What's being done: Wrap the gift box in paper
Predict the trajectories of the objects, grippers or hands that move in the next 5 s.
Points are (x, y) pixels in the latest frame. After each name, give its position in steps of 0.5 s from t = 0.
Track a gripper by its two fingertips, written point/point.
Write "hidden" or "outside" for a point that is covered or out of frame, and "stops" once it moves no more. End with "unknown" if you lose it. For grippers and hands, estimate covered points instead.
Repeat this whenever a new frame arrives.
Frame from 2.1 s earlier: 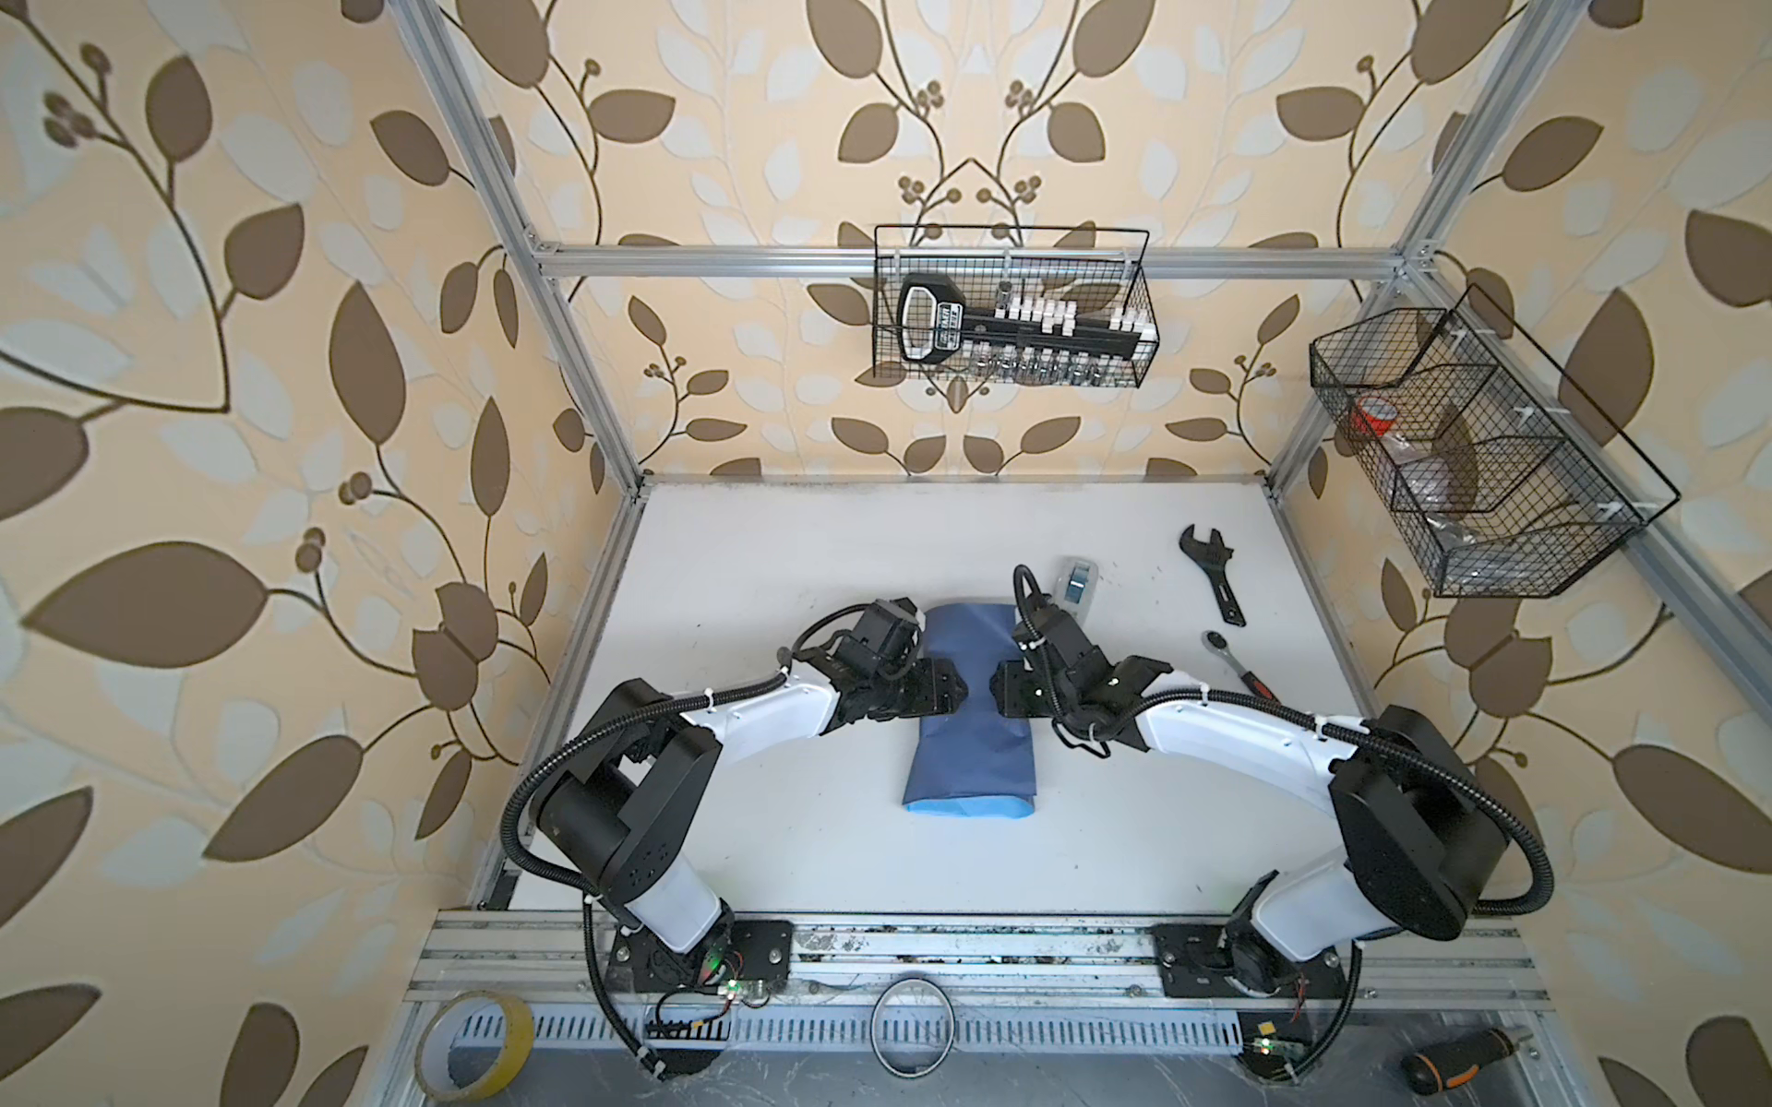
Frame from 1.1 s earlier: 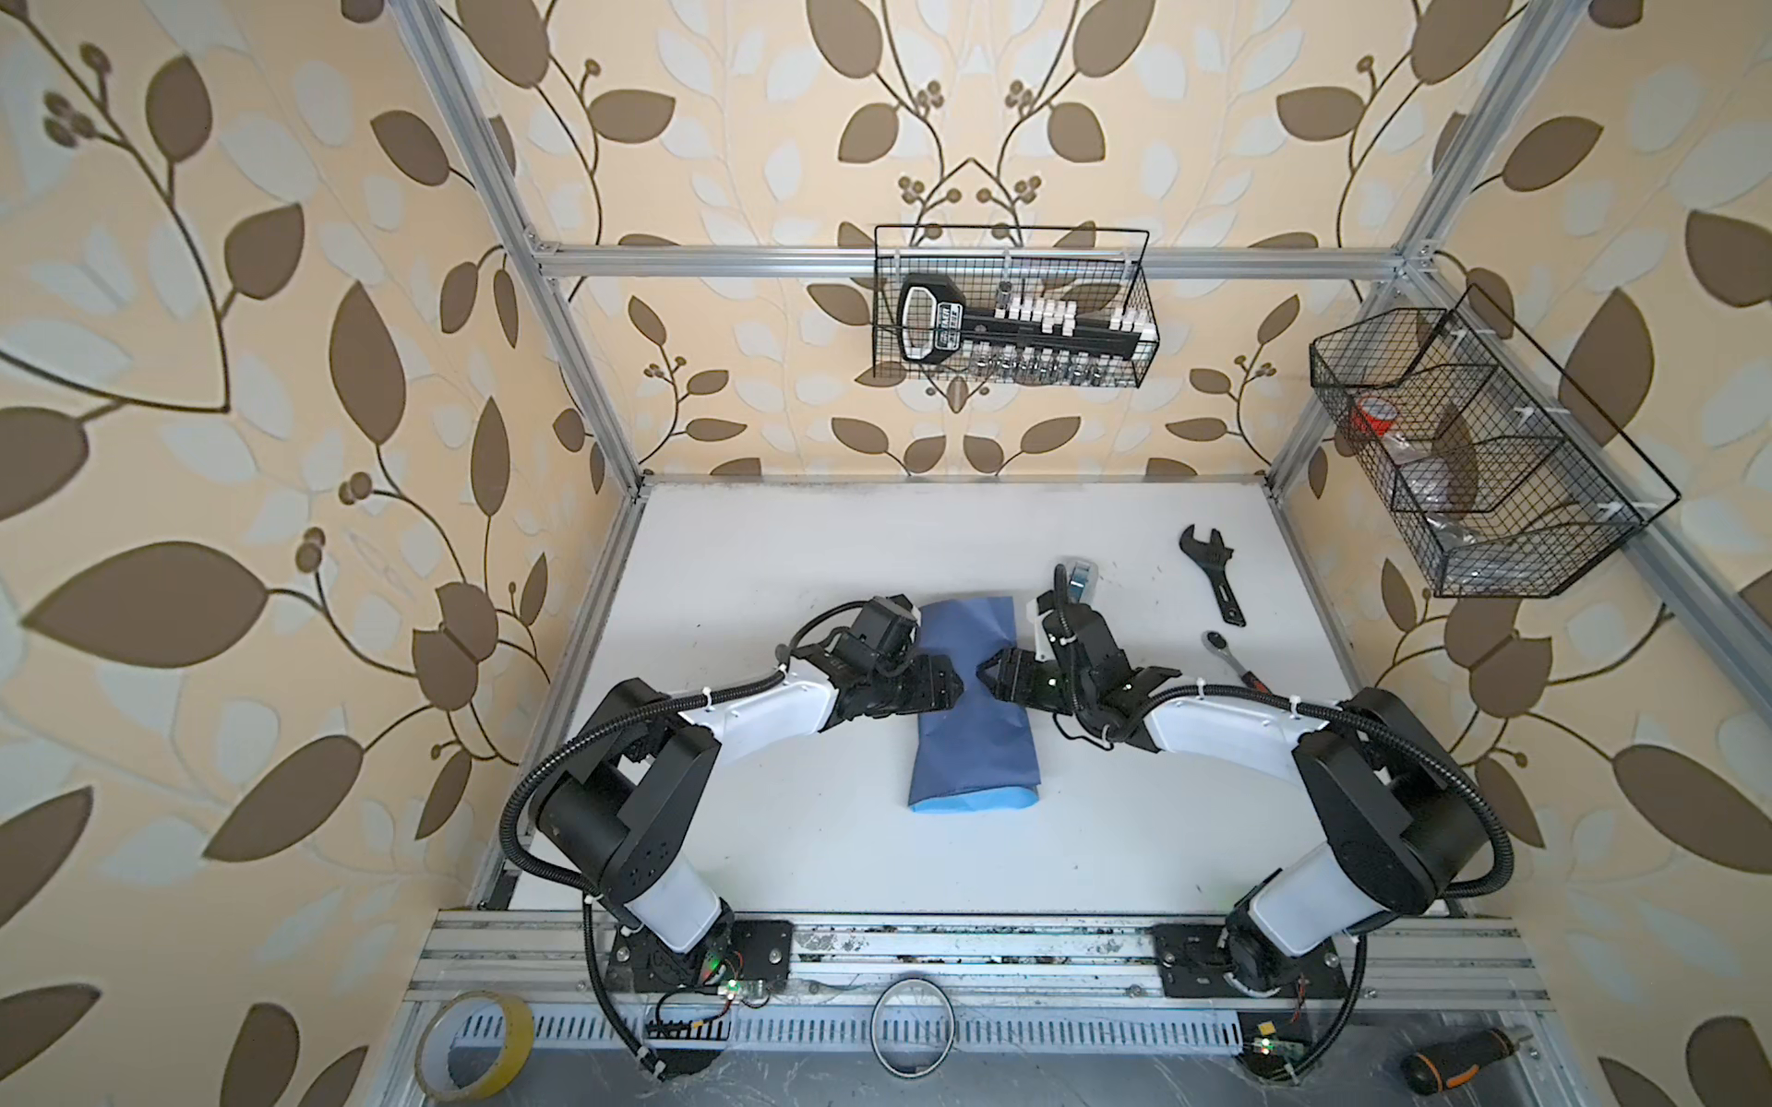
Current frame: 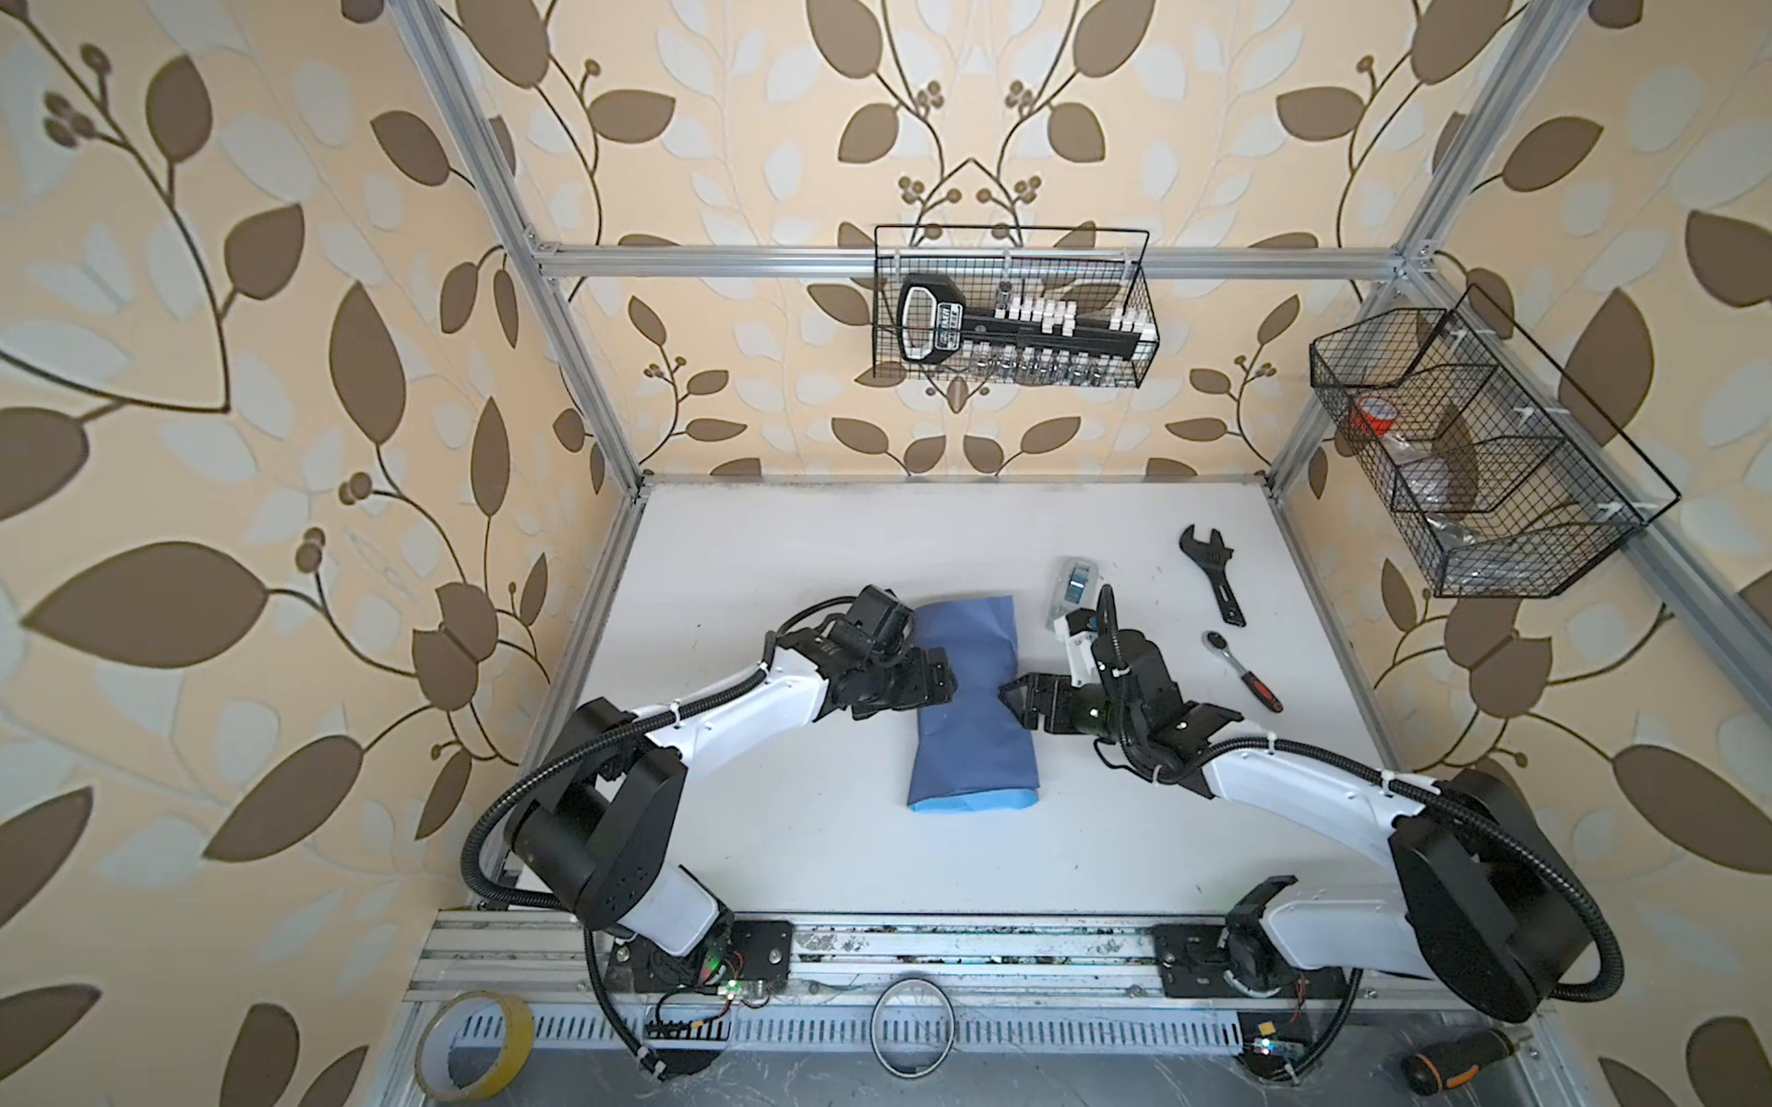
left gripper: (955, 681)/(955, 689) (961, 689)/(958, 697) (939, 656)/(939, 664) (961, 747)/(958, 756) (952, 744)/(950, 753) (948, 751)/(945, 760) stops
right gripper: (1000, 689)/(1000, 697) (983, 684)/(983, 692) (977, 650)/(977, 659) (977, 714)/(977, 722) (988, 725)/(988, 733) (995, 727)/(998, 736) (1000, 731)/(1002, 739) stops

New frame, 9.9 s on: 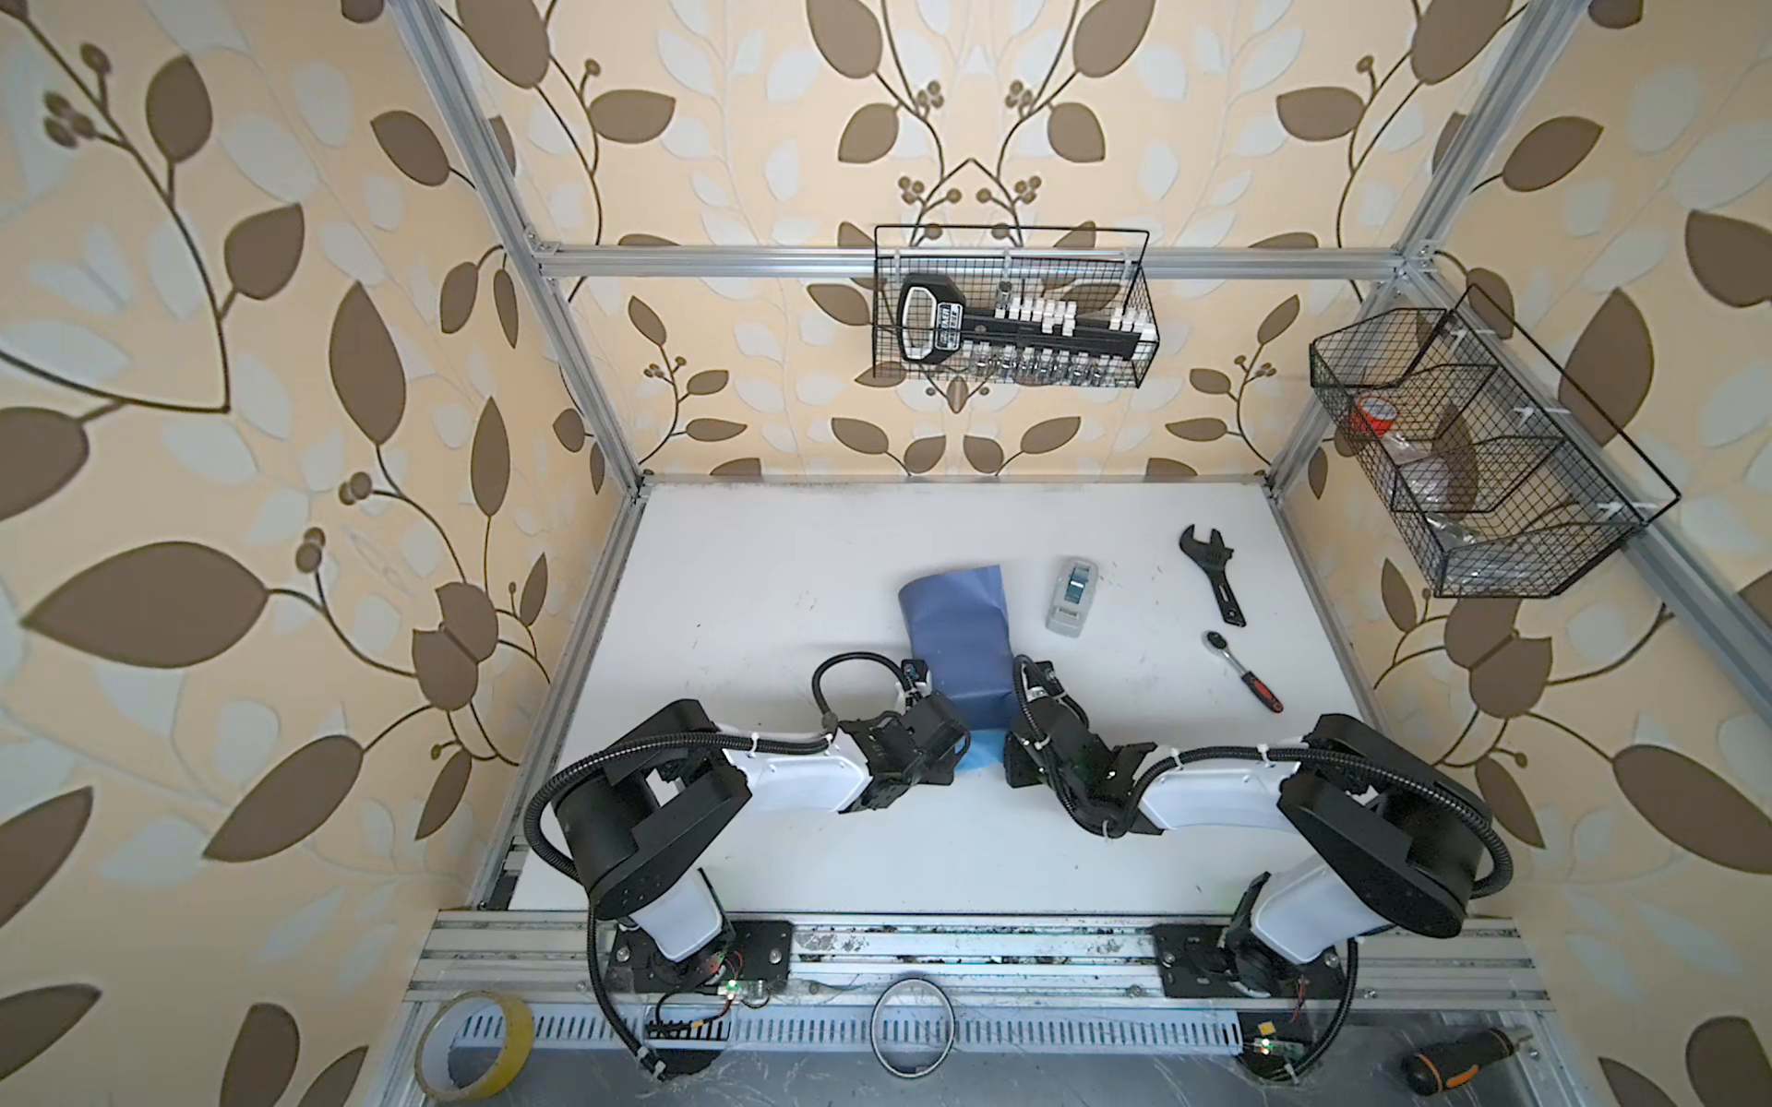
left gripper: (966, 744)/(961, 756) (966, 744)/(961, 756) (971, 746)/(948, 768) (976, 745)/(937, 773) (978, 740)/(930, 757) stops
right gripper: (1002, 739)/(1005, 750) (1008, 736)/(1011, 747) (1025, 724)/(1026, 733) (1043, 713)/(1043, 721) (1052, 718)/(1052, 726) (1052, 722)/(1052, 731) (1049, 722)/(1049, 731) (1038, 725)/(1038, 733) stops

